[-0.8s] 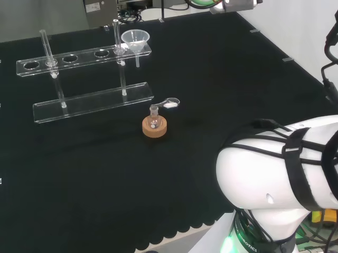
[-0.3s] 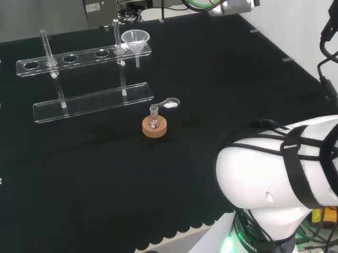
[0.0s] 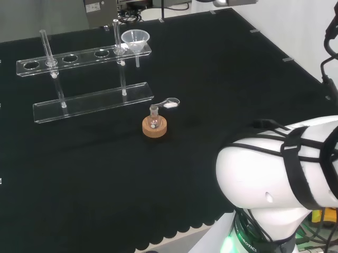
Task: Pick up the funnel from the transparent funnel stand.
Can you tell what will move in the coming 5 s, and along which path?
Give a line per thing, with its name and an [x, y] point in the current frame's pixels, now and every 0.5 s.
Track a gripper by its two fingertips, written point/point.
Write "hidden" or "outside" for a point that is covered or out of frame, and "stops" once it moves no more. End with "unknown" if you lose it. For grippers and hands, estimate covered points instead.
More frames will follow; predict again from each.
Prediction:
robot gripper: outside outside outside outside [133, 20]/[128, 12] [131, 28]/[128, 18] [129, 36]/[129, 25] [128, 43]/[130, 31] [130, 48]/[132, 36] stops

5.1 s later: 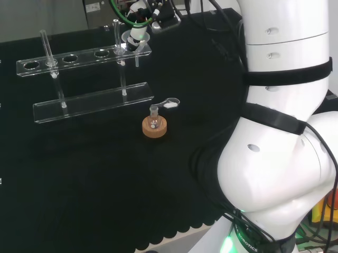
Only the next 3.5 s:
clear plastic funnel: [136, 43] [136, 43] [136, 43] [136, 43] [136, 43] [136, 43] [137, 40] [137, 28]
robot gripper: [130, 50]/[133, 37] [129, 52]/[131, 39] [128, 53]/[131, 41] [129, 54]/[132, 42] [130, 54]/[132, 43] [132, 54]/[133, 44] [133, 51]/[134, 40] [133, 40]/[134, 29]

